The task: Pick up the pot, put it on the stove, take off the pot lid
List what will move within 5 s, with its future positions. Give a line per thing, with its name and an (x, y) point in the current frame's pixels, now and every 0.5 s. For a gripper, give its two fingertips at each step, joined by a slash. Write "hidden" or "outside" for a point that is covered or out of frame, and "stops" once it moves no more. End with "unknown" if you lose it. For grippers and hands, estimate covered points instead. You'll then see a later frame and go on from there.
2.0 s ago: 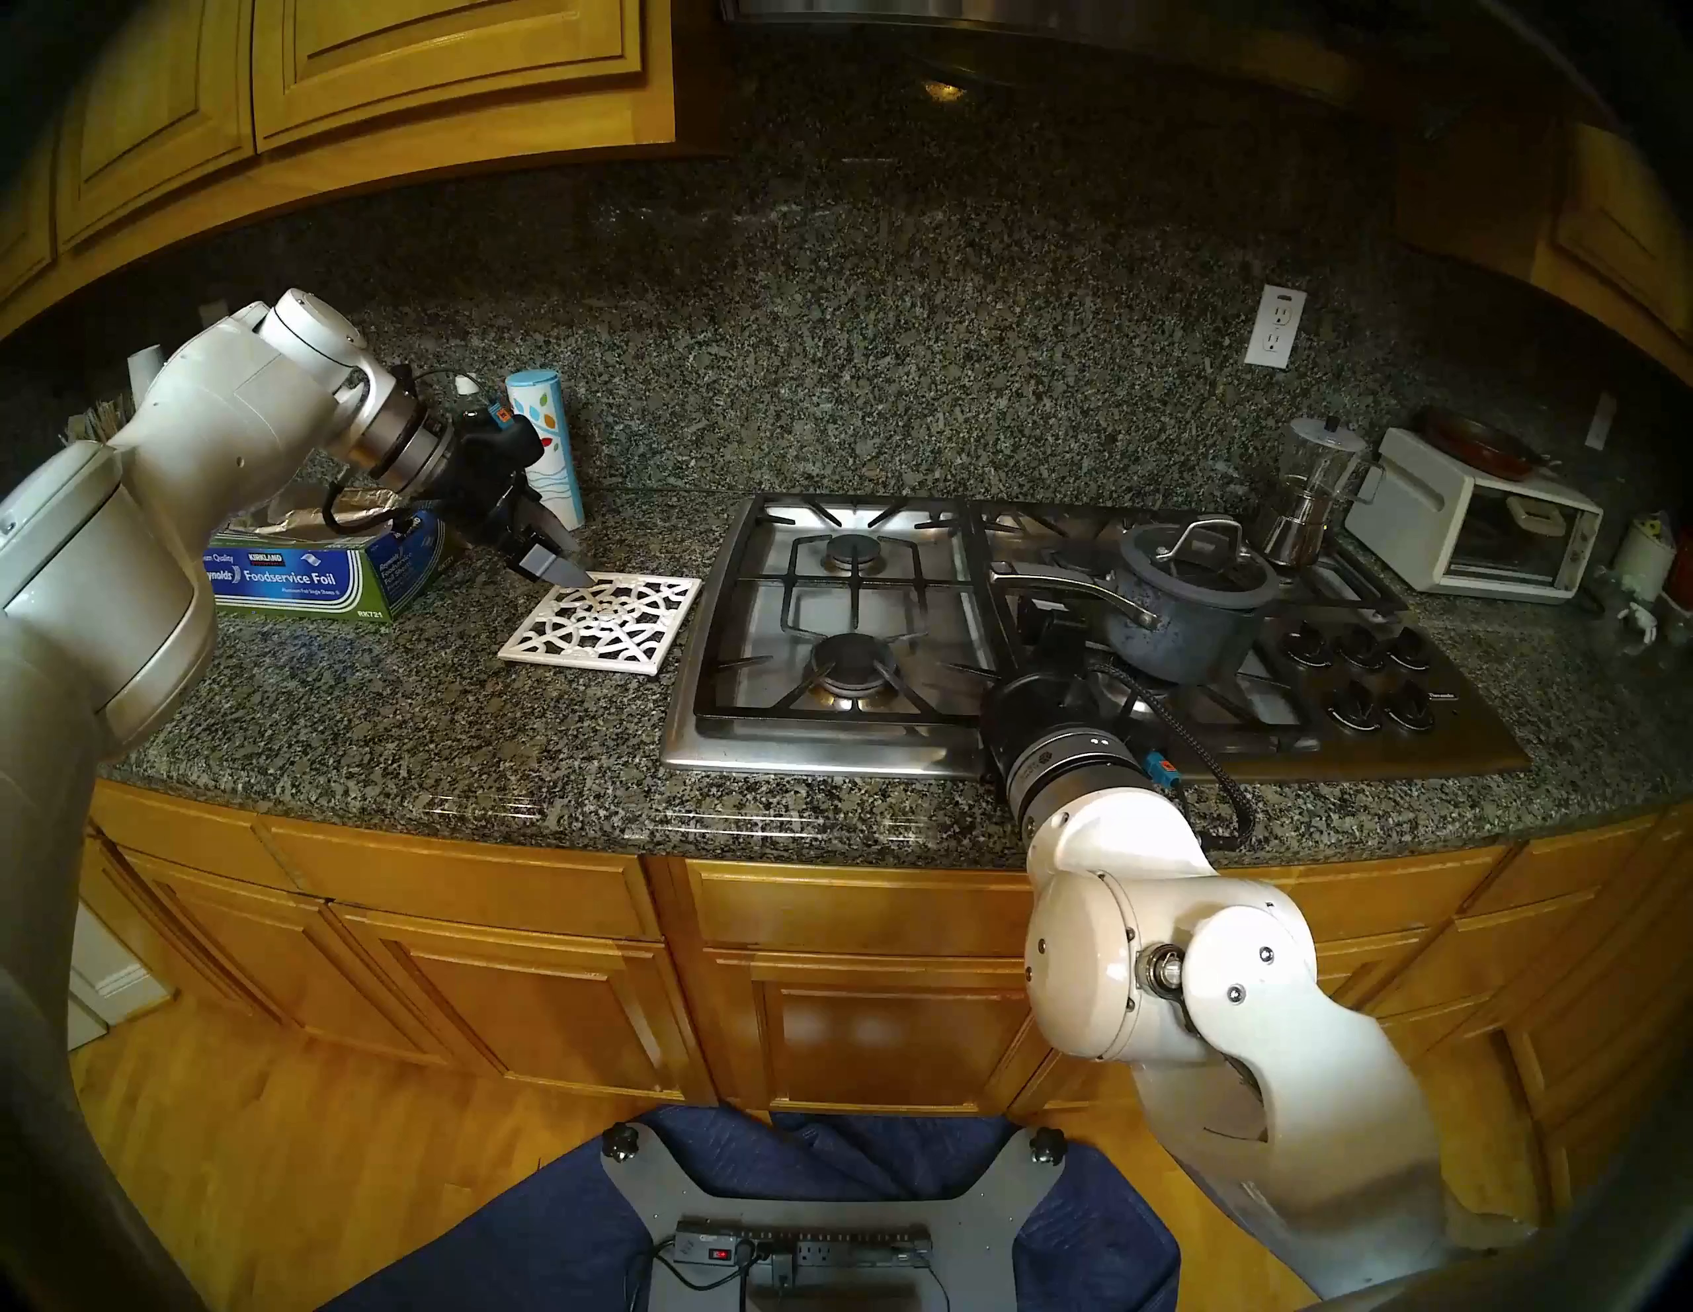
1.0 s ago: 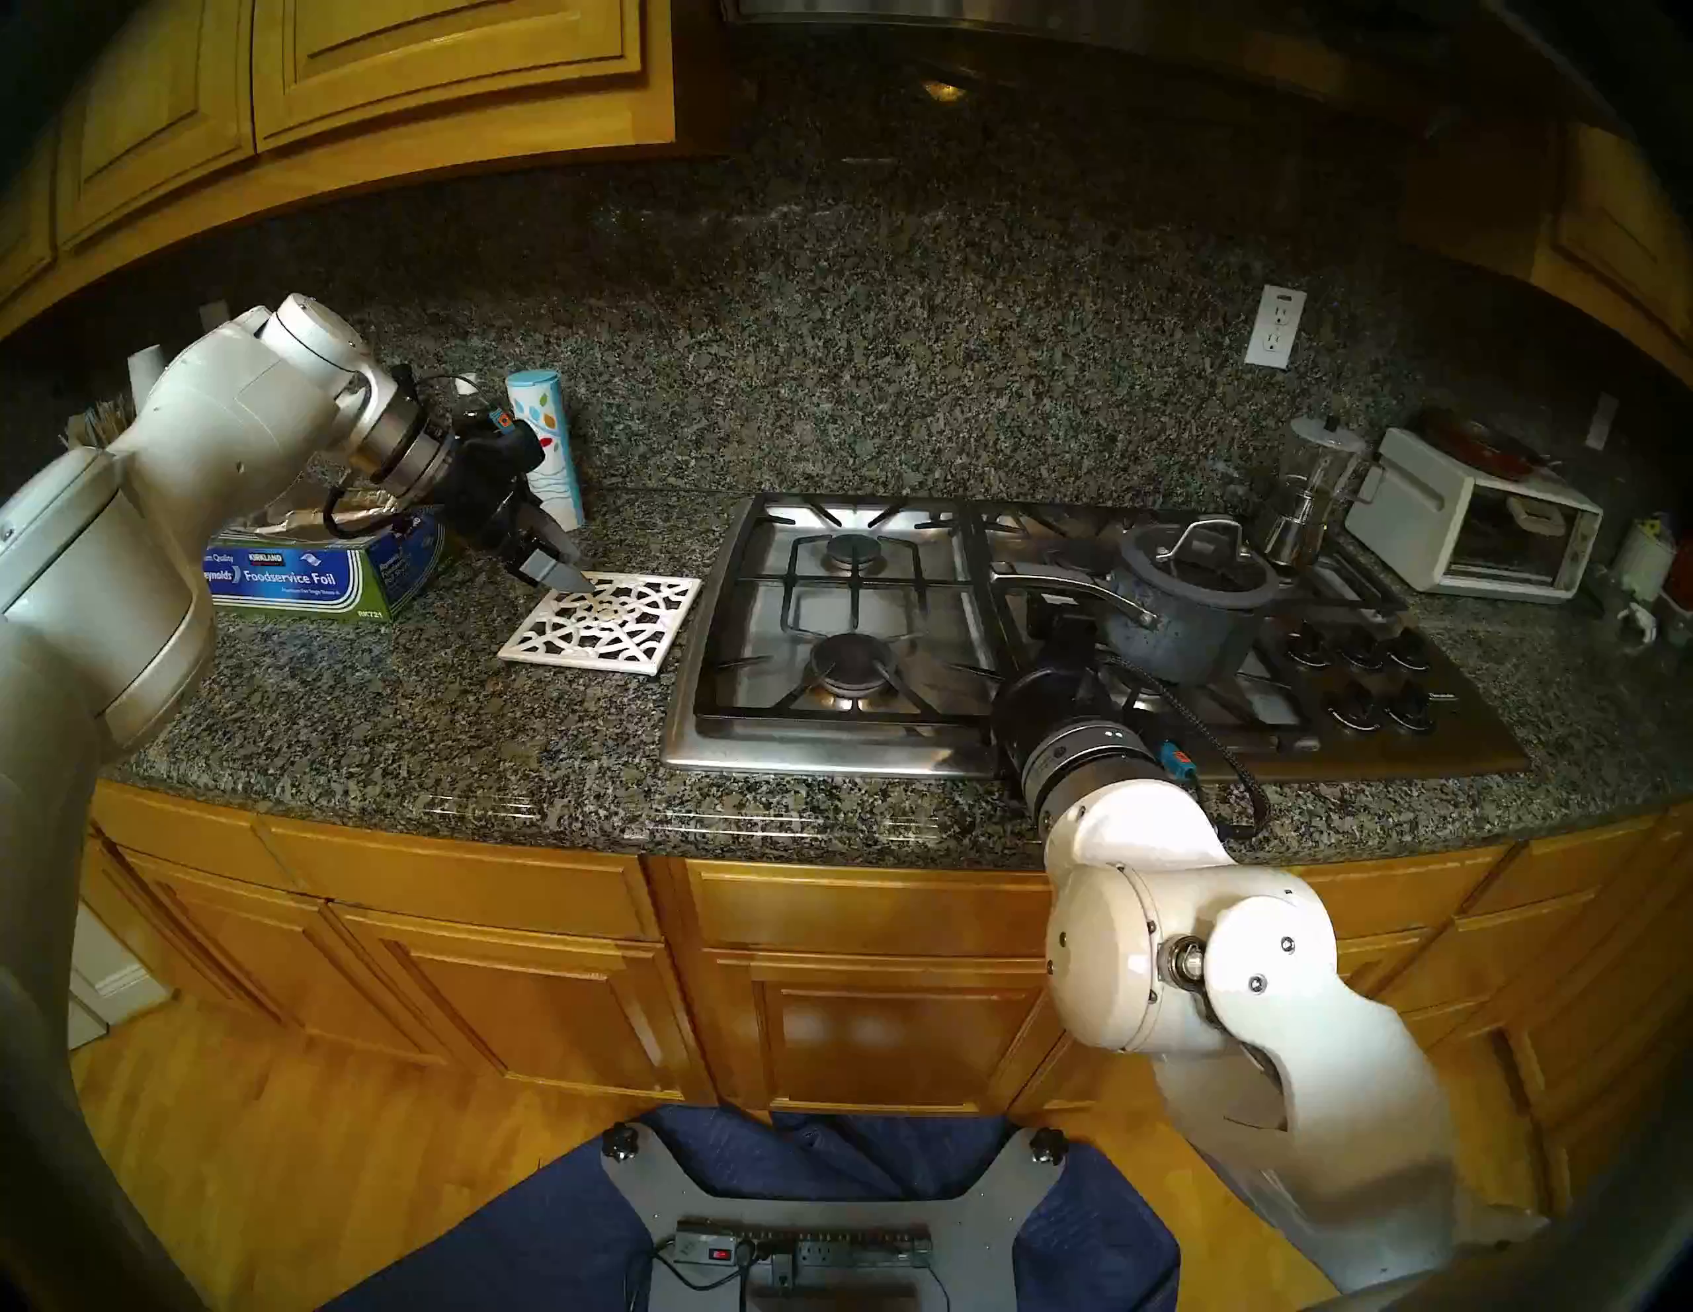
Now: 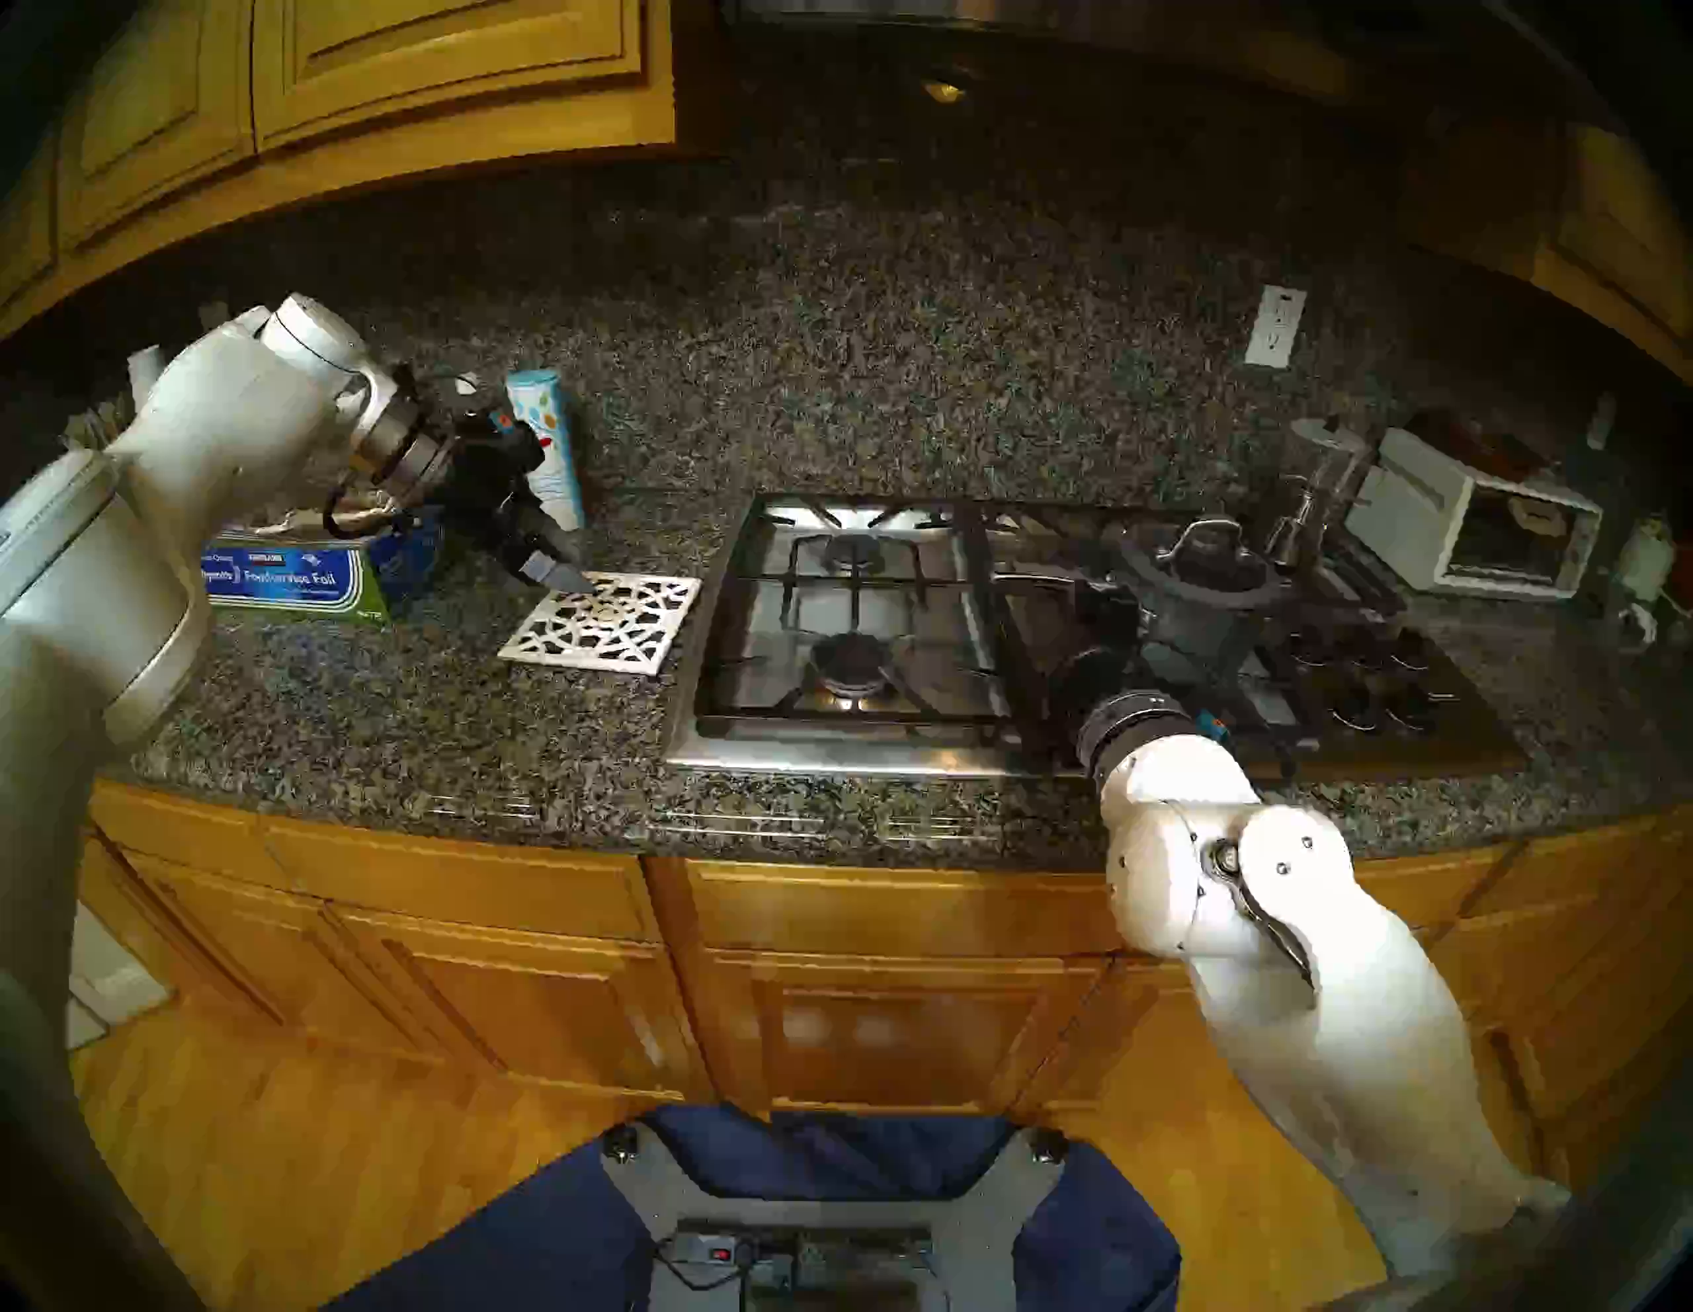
robot's right gripper: (1061, 690)/(1085, 607) (1061, 677)/(1086, 593) (1075, 627)/(1102, 538) (1083, 642)/(1108, 556) (1088, 635)/(1111, 552) (1093, 635)/(1114, 555) (1092, 623)/(1111, 549) (1093, 592)/(1095, 585) (1082, 588)/(1083, 585) (1099, 578)/(1099, 575) (1098, 577)/(1098, 574)

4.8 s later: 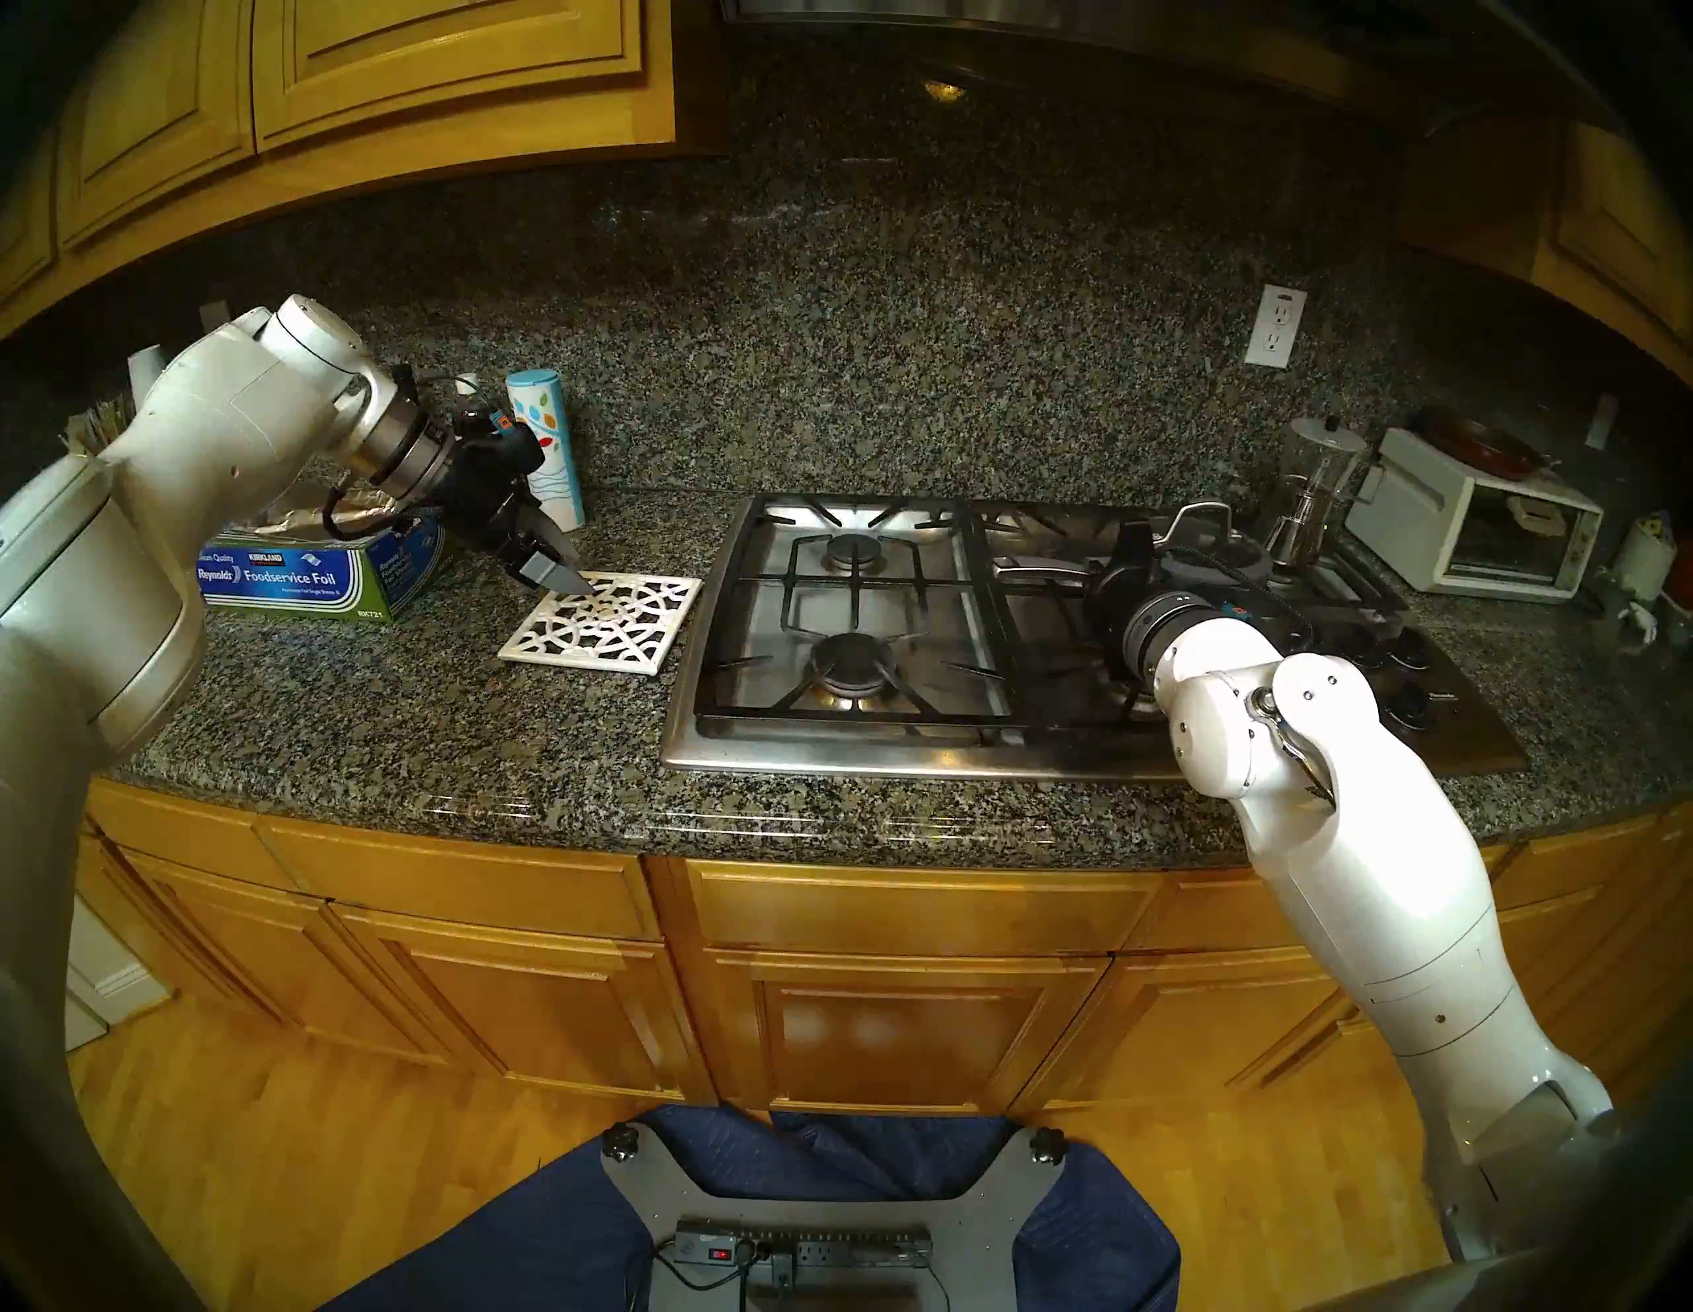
gray saucepan: (1177, 603) (1169, 595) (1166, 576) (1153, 559) (1097, 550) (1039, 549) (983, 557) (928, 564) (875, 583) (858, 606) (877, 611)
pot lid with metal handle: (1198, 547) (1188, 540) (1183, 519) (1169, 501) (1113, 491) (1055, 488) (997, 495) (939, 501) (885, 517) (866, 539) (886, 545)
robot's right gripper: (1101, 577)/(1101, 575) (1093, 571)/(1093, 568) (1094, 551)/(1094, 548) (1070, 532)/(1070, 529) (1012, 524)/(1012, 521) (951, 522)/(951, 519) (886, 524)/(885, 521) (823, 538)/(822, 535) (782, 556)/(781, 553) (753, 585)/(752, 582) (789, 597)/(789, 594)

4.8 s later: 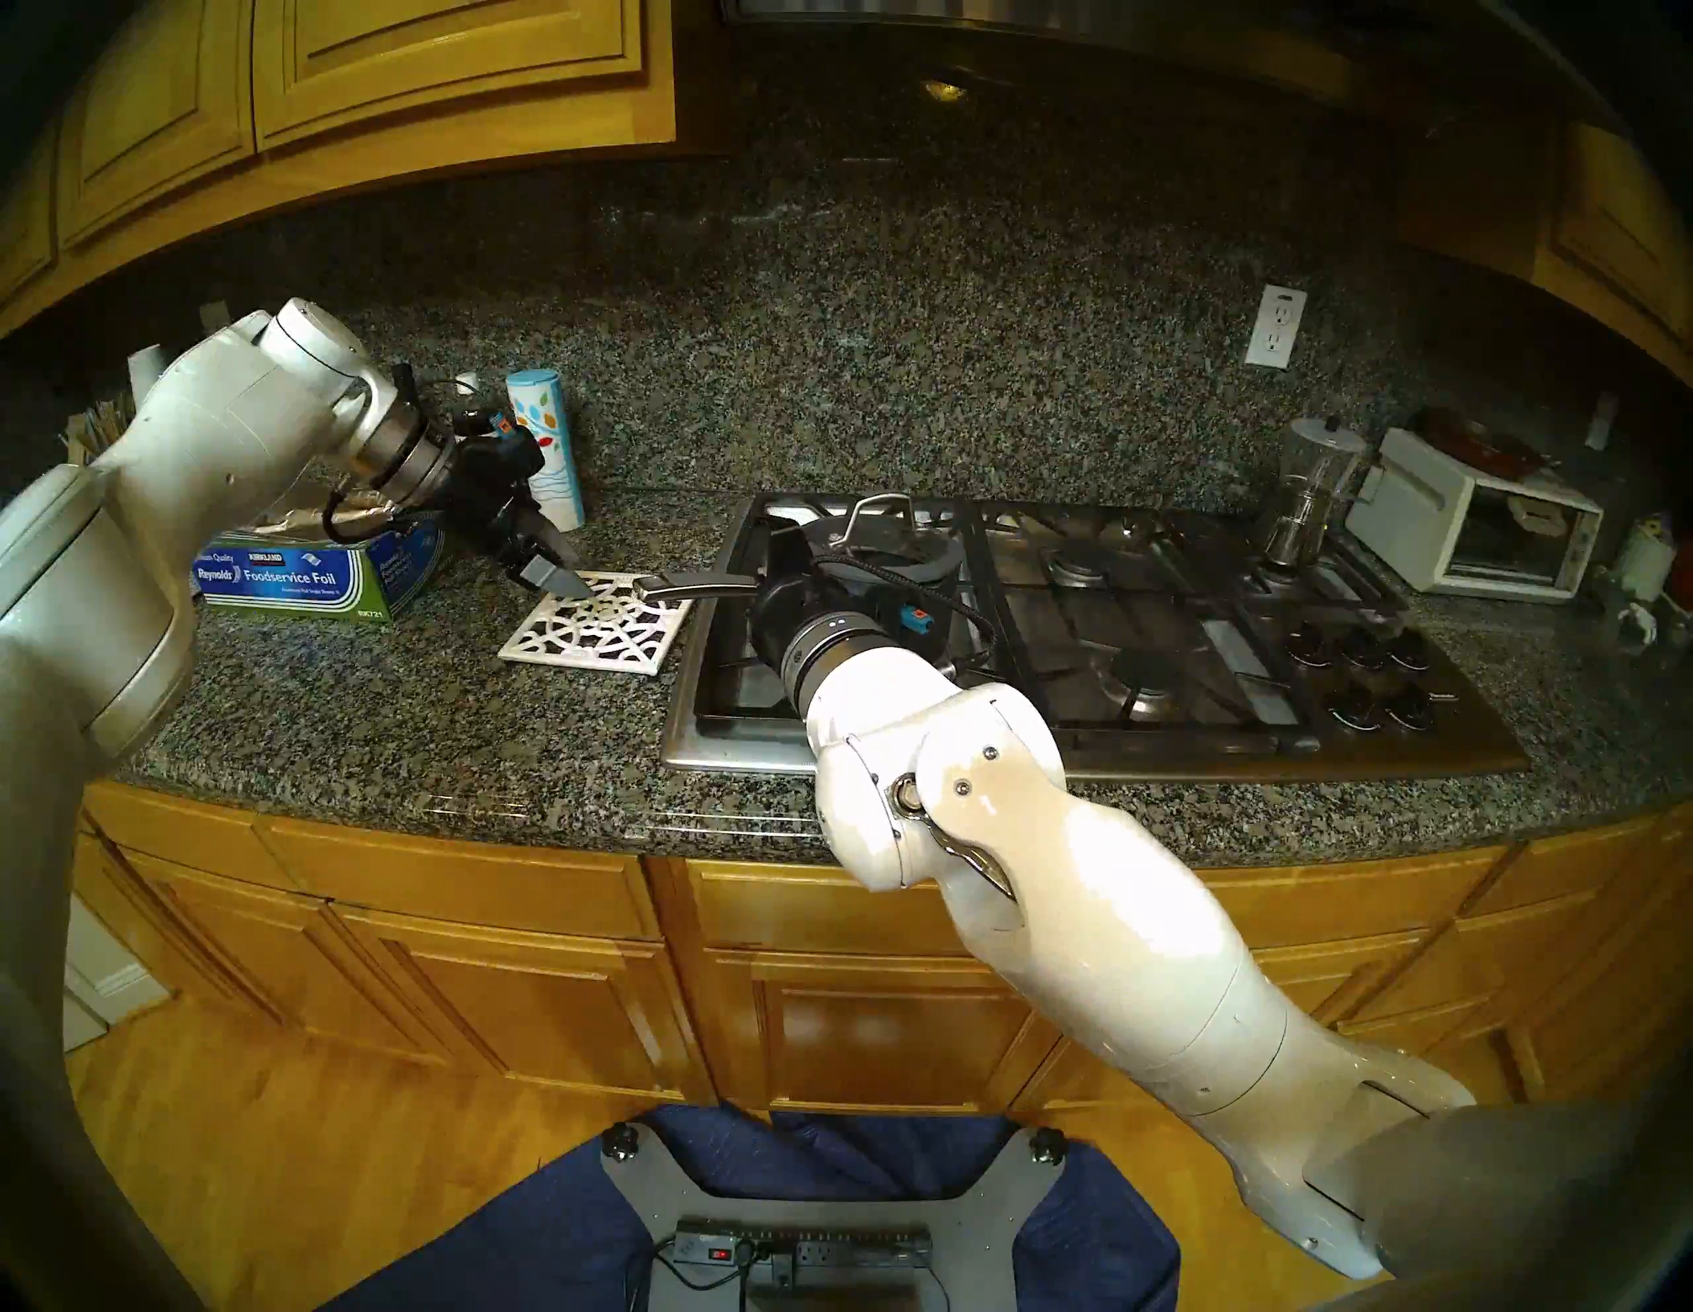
robot's right gripper: (777, 590)/(777, 587) (797, 600)/(797, 597) (781, 597)/(780, 594) (750, 608)/(750, 605) (765, 613)/(765, 610) (771, 614)/(770, 611) (773, 641)/(766, 572) (766, 644)/(758, 563) (773, 645)/(770, 559) (766, 689)/(763, 600) (793, 702)/(793, 607)

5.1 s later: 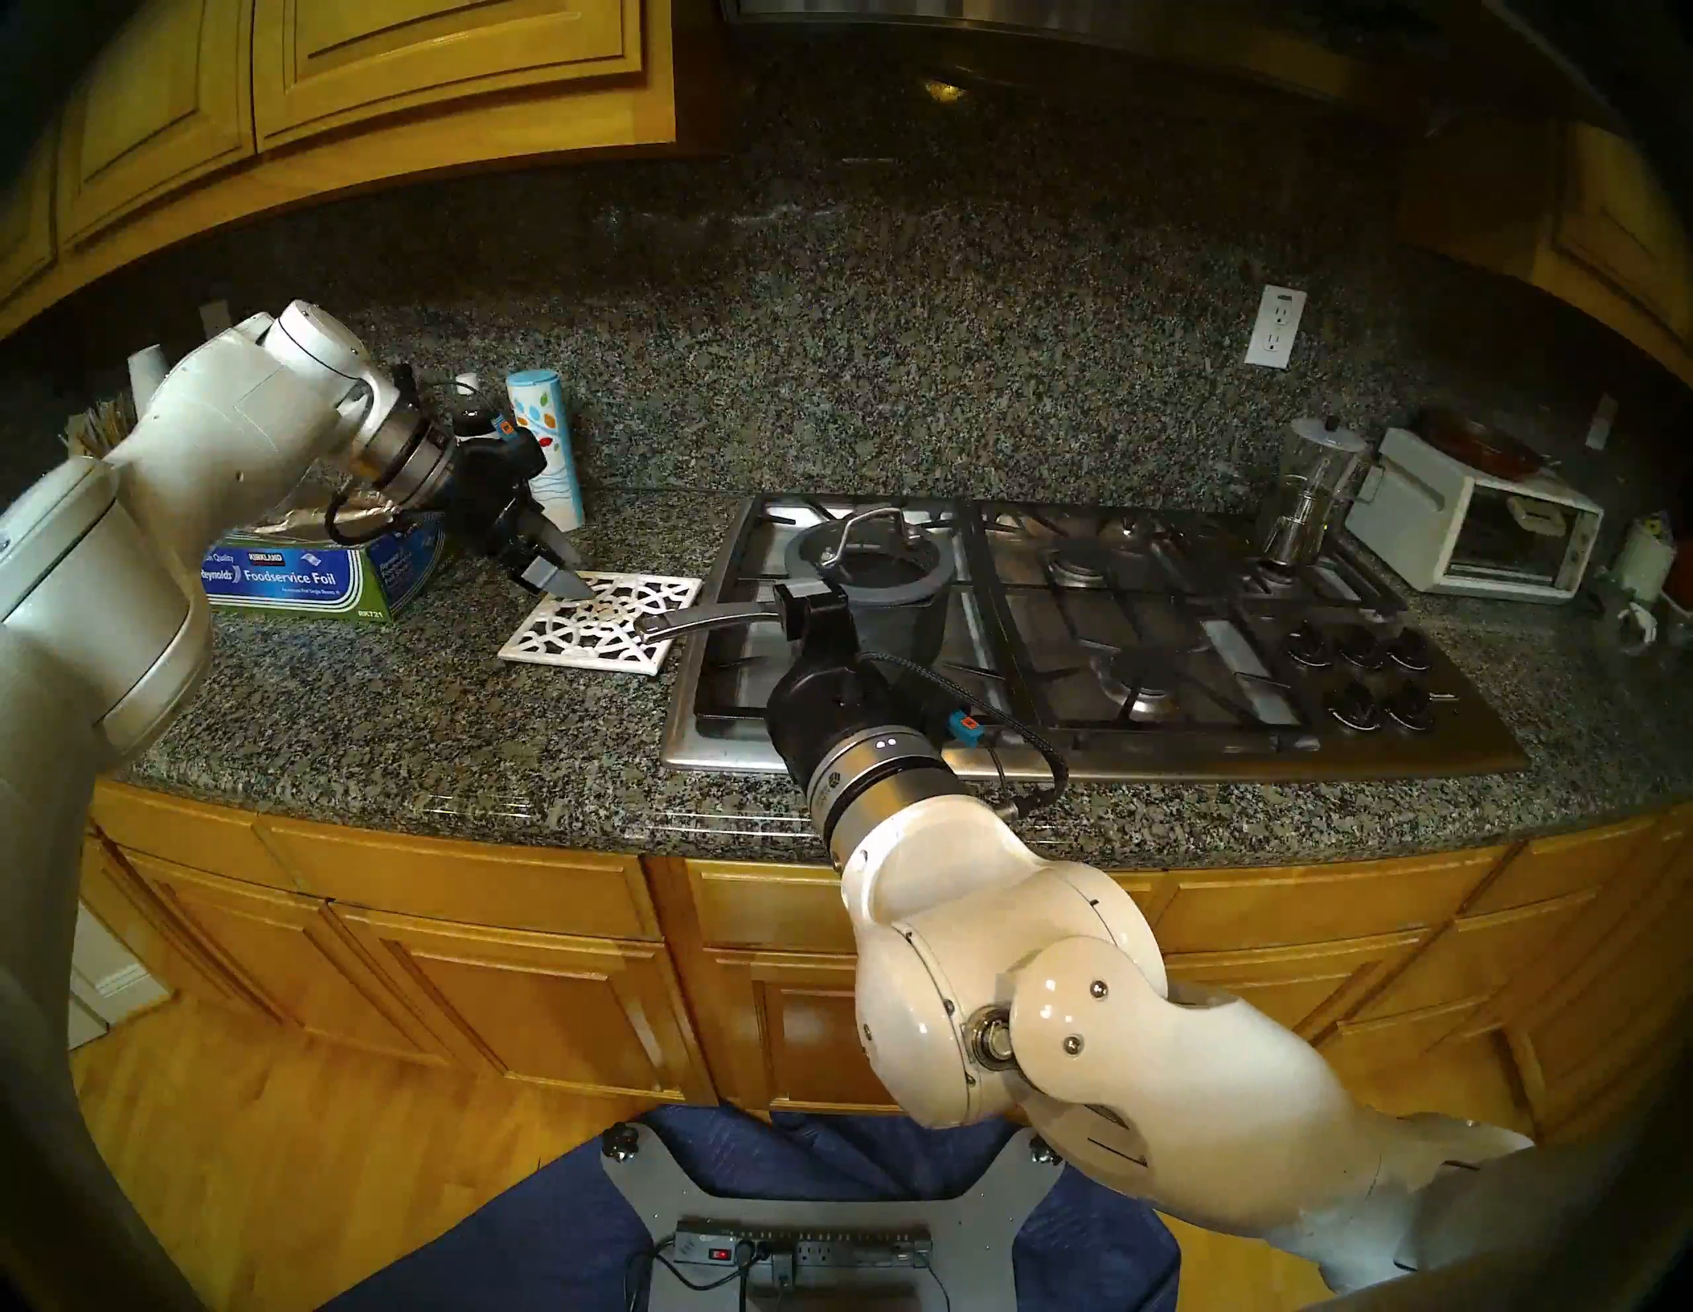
robot's left gripper: (551, 535)/(563, 571) (551, 535)/(563, 571) (551, 535)/(563, 571) (551, 535)/(563, 571) (551, 536)/(563, 571) (552, 536)/(563, 571) (551, 536)/(563, 571) (551, 536)/(563, 571) (560, 514)/(568, 552) (555, 460)/(564, 499) (576, 429)/(584, 470)
robot's right gripper: (798, 705)/(798, 610) (831, 702)/(833, 603) (856, 699)/(858, 599) stops

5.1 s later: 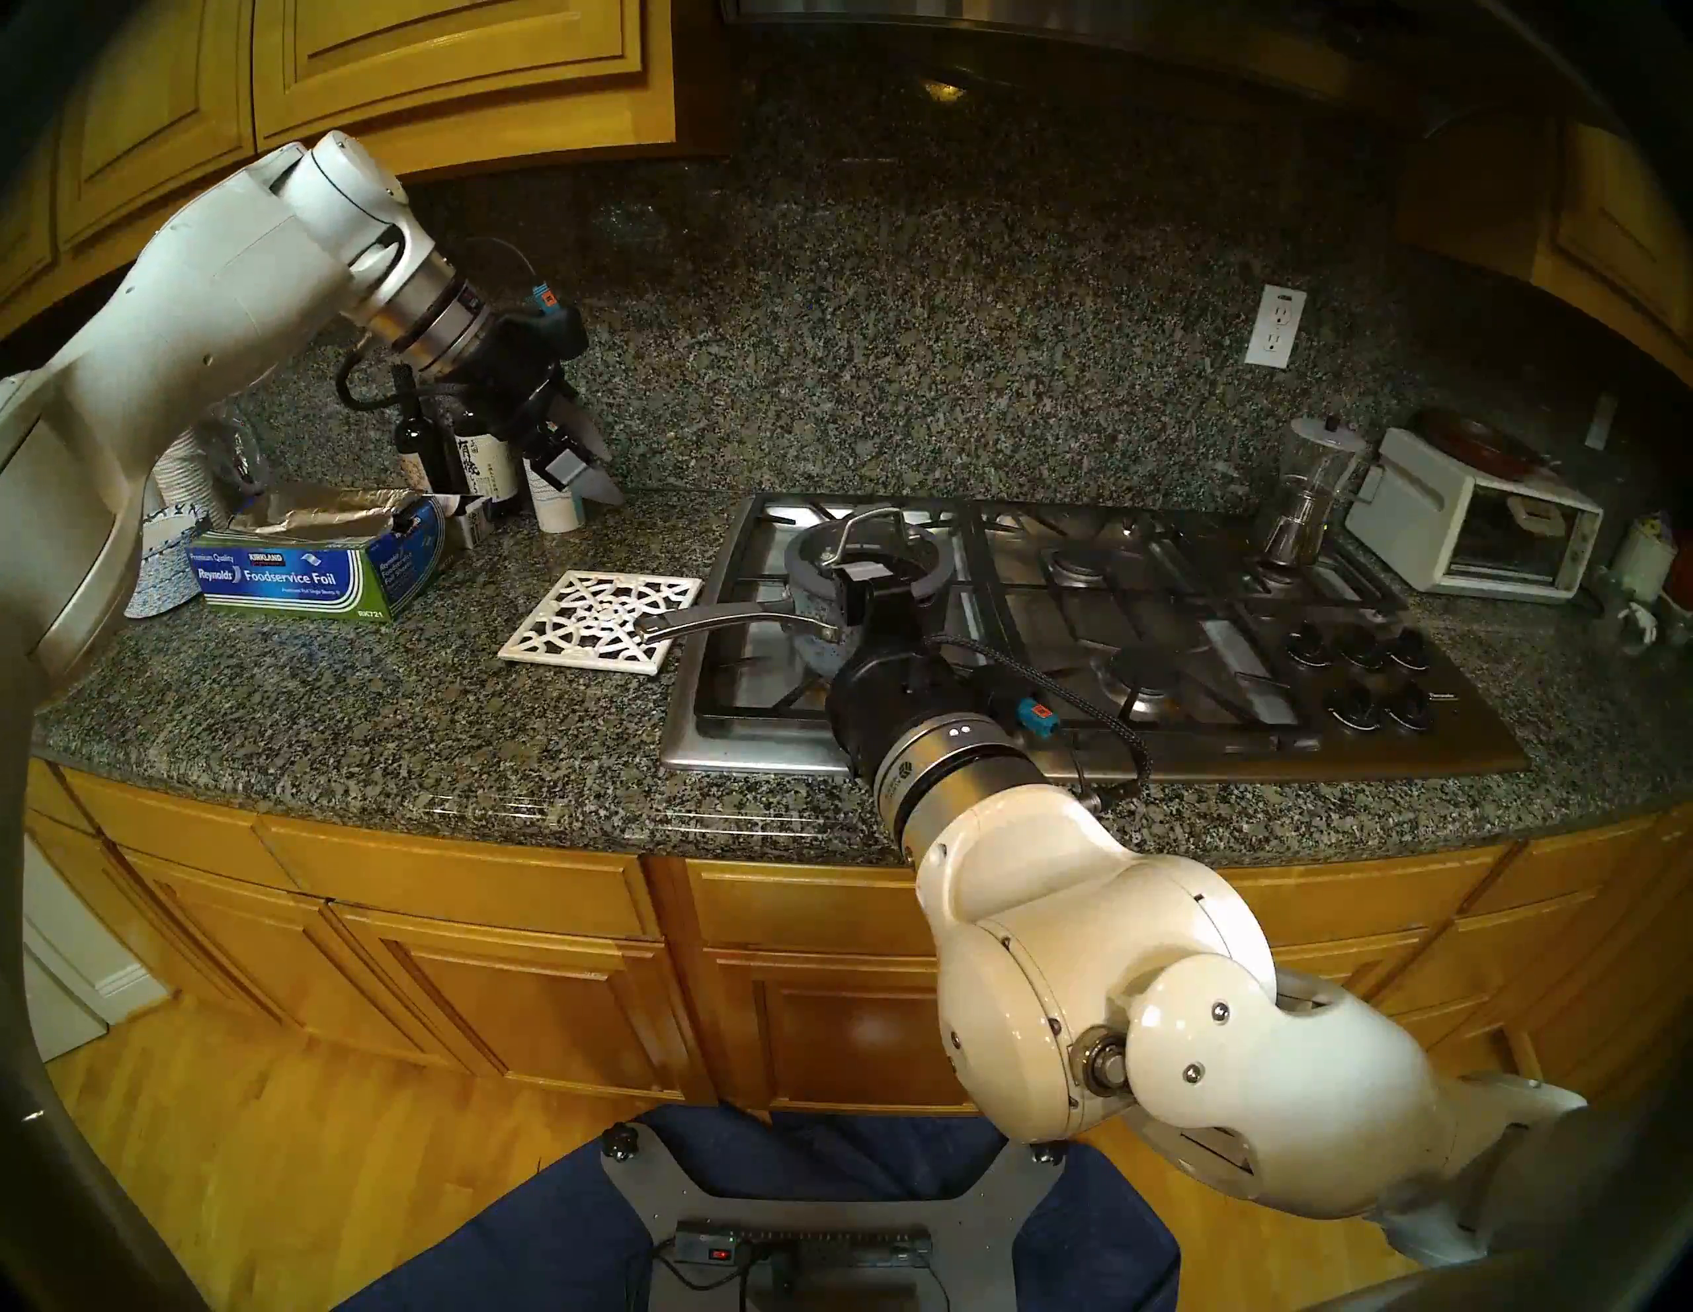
robot's left gripper: (583, 424)/(592, 467) (604, 398)/(626, 444) (603, 397)/(635, 439) (596, 414)/(635, 450) (628, 439)/(669, 473) (676, 434)/(717, 466) (728, 456)/(766, 491) (761, 460)/(797, 496) (795, 475)/(827, 513) (818, 478)/(846, 518) (840, 477)/(864, 517)

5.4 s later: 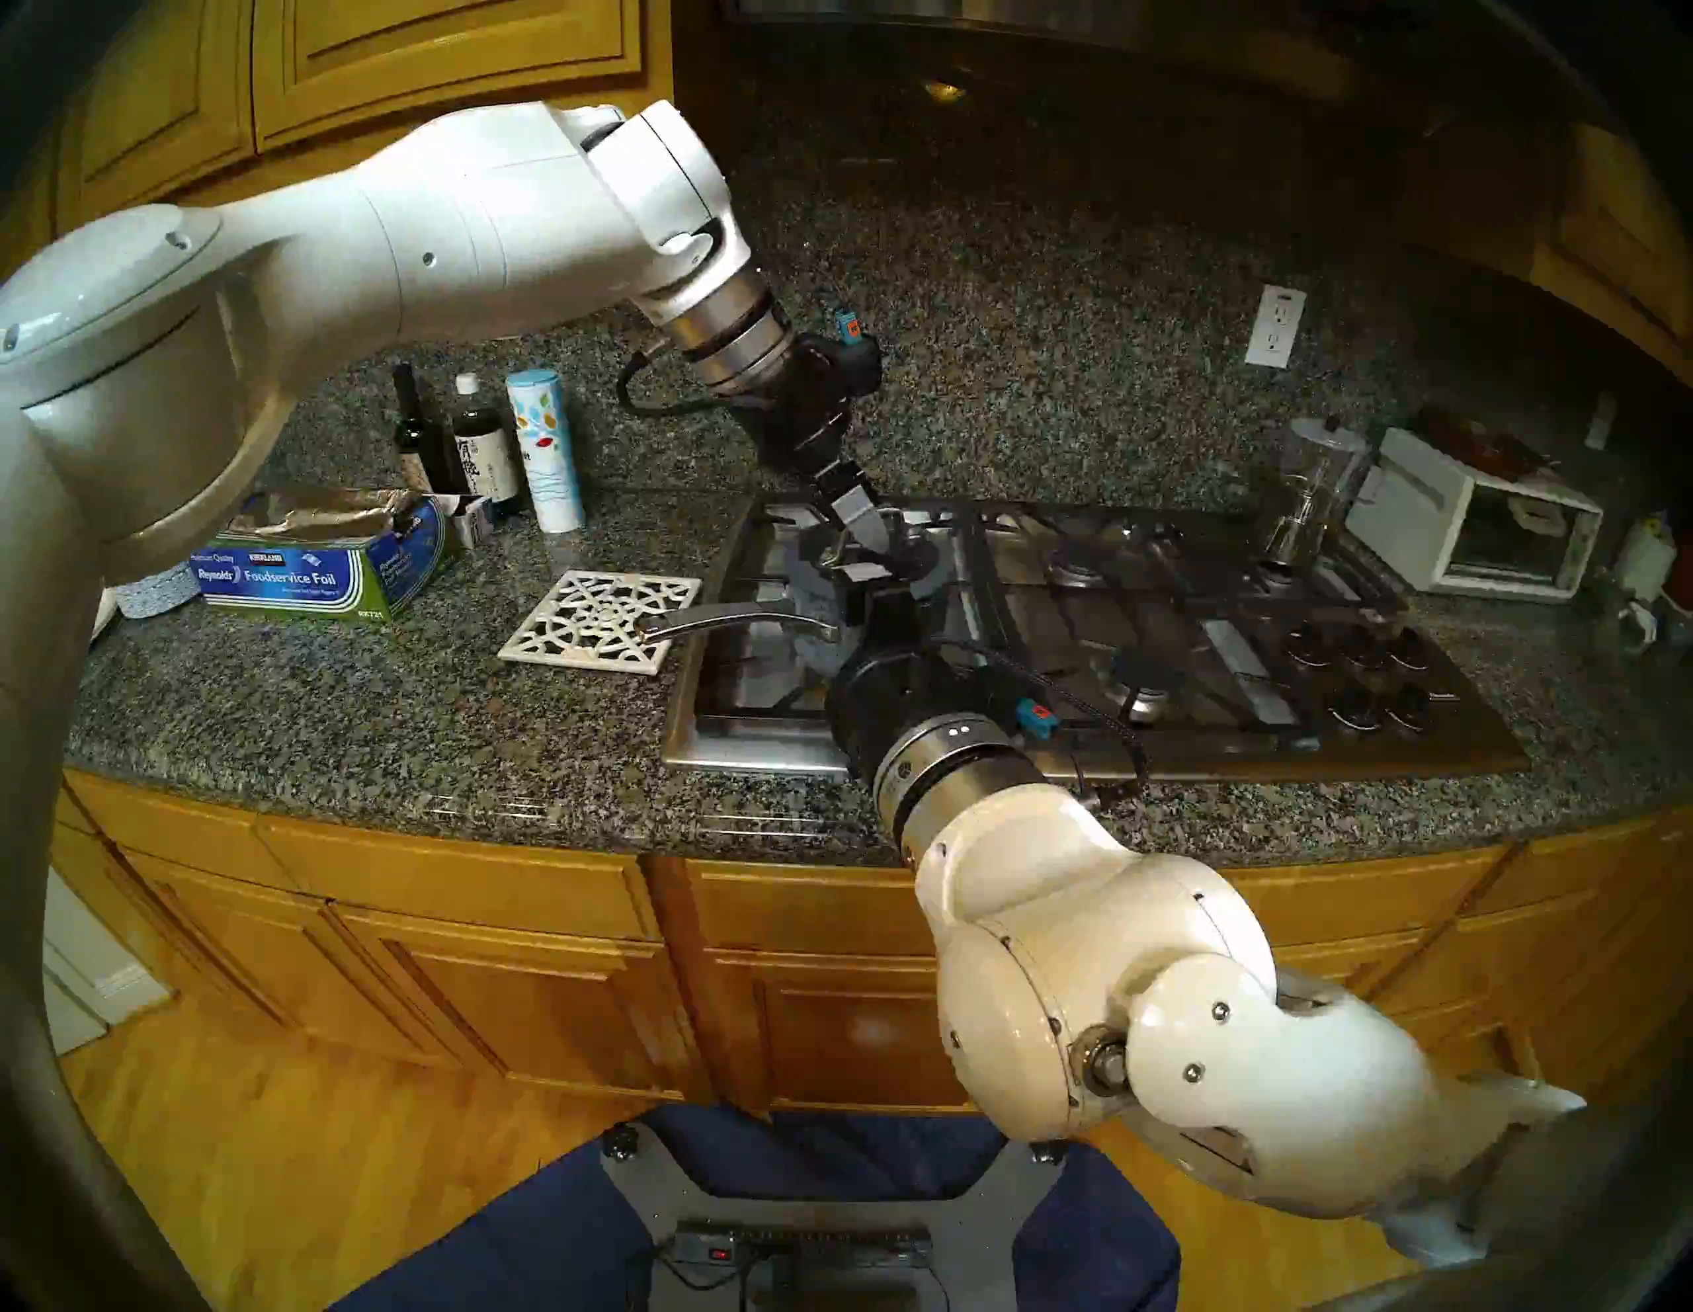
pot lid with metal handle: (870, 556) (870, 556) (868, 553) (868, 551) (868, 549) (870, 547) (870, 542) (869, 524) (857, 497) (824, 475) (766, 472)
robot's left gripper: (843, 475)/(867, 514) (846, 485)/(868, 523) (861, 497)/(869, 512) (866, 503)/(868, 506) (871, 505)/(872, 507) (869, 505)/(870, 507) (858, 484)/(859, 486) (862, 464)/(863, 466) (852, 429)/(853, 431) (816, 404)/(816, 406) (754, 405)/(755, 407)

